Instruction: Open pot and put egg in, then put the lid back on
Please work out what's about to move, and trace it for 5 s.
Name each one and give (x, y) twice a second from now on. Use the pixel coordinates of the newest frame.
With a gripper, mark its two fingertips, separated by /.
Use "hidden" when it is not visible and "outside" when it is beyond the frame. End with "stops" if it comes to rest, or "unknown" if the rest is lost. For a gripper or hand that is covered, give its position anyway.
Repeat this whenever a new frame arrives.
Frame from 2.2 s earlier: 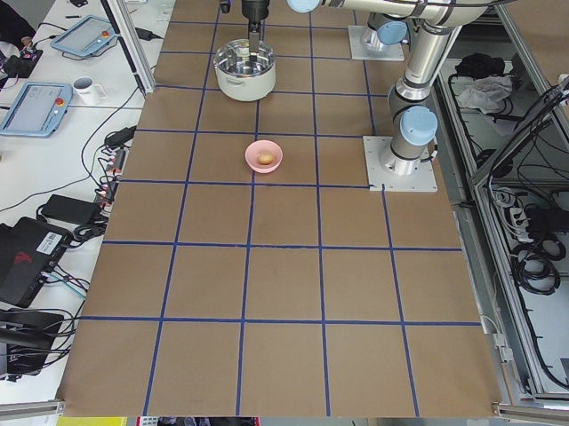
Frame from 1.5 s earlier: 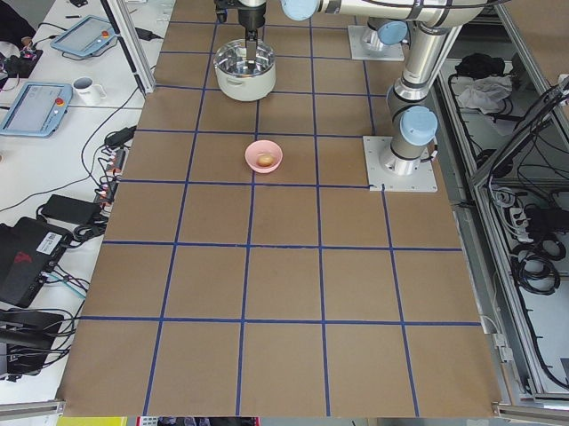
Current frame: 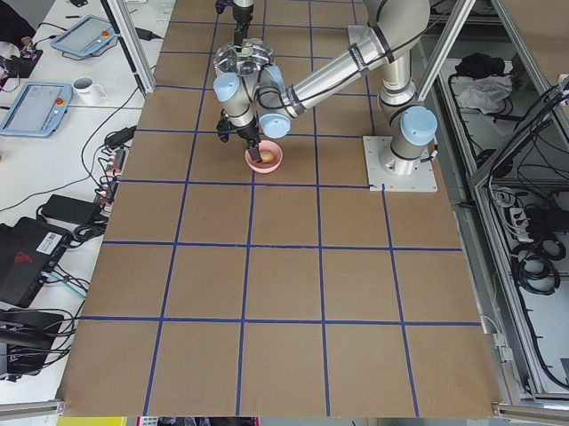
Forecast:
brown egg: (266, 159) (266, 159) (266, 159) (266, 159) (267, 159) (266, 155) (261, 139) (249, 104) (248, 92) (246, 80) (245, 69)
glass pot lid: (244, 56) (244, 56) (244, 55) (243, 33) (242, 11) (242, 3) (243, 1) hidden hidden hidden hidden
robot's left gripper: (261, 161)/(259, 144) (263, 164)/(262, 147) (263, 166)/(263, 149) (264, 167)/(264, 150) (266, 166)/(266, 155) (265, 164)/(265, 155) (260, 147)/(260, 137) (243, 101)/(243, 92) (229, 68)/(229, 59) (237, 61)/(237, 52) (244, 70)/(244, 62)
robot's right gripper: (240, 52)/(246, 39) (241, 53)/(246, 43) (241, 51)/(244, 44) (239, 33)/(242, 26) (240, 1)/outside outside outside stops

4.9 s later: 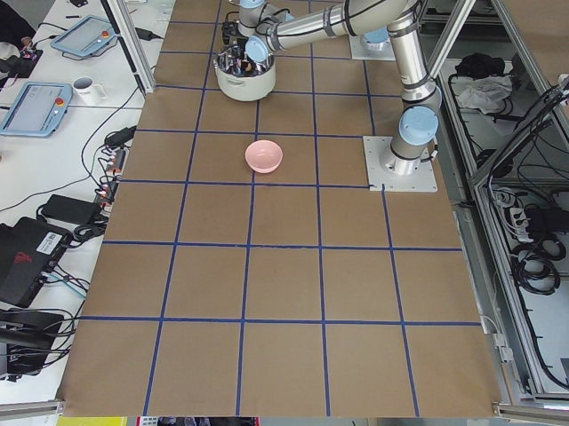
glass pot lid: hidden hidden hidden hidden (241, 8) (242, 18) (243, 36) (244, 52) stops
robot's left gripper: (243, 69)/(243, 61) (246, 73)/(246, 65) (246, 72)/(246, 61) (256, 56)/(256, 39) (271, 48)/(270, 32) (275, 50)/(276, 33) (276, 55)/(277, 37) stops
robot's right gripper: outside outside outside outside outside (241, 16)/(242, 9) (242, 43)/(244, 36) (243, 49)/(245, 41) stops

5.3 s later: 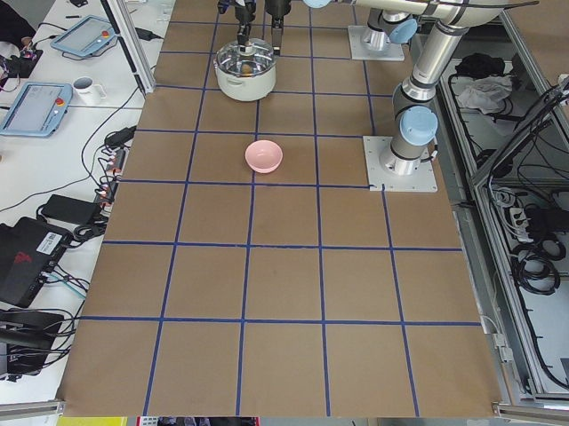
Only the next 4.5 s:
robot's right gripper: (244, 52)/(247, 45) (243, 51)/(246, 44) (242, 50)/(245, 43) (242, 50)/(245, 43) (242, 51)/(245, 43) (241, 49)/(244, 42) (236, 41)/(240, 32) outside outside outside

